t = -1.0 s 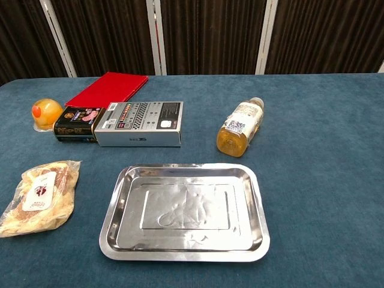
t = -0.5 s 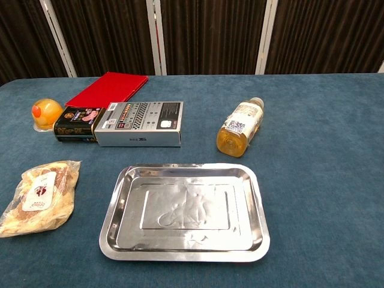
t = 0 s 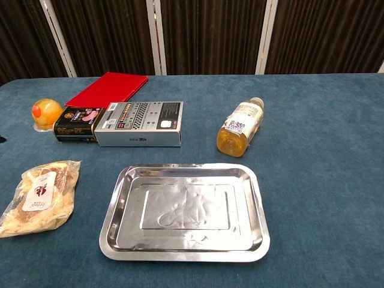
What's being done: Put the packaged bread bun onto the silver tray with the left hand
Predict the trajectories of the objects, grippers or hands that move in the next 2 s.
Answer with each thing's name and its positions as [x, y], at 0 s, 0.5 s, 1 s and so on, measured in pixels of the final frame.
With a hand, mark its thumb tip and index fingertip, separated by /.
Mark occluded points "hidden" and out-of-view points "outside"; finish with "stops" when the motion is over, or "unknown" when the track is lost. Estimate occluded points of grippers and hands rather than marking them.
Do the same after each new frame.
packaged bread bun: [42, 199] [47, 197] [43, 175] [114, 171] [153, 185]
left robot hand: outside [43, 214]/[59, 166] [44, 179]/[43, 139] [109, 173]/[118, 129] [85, 162]/[101, 96]

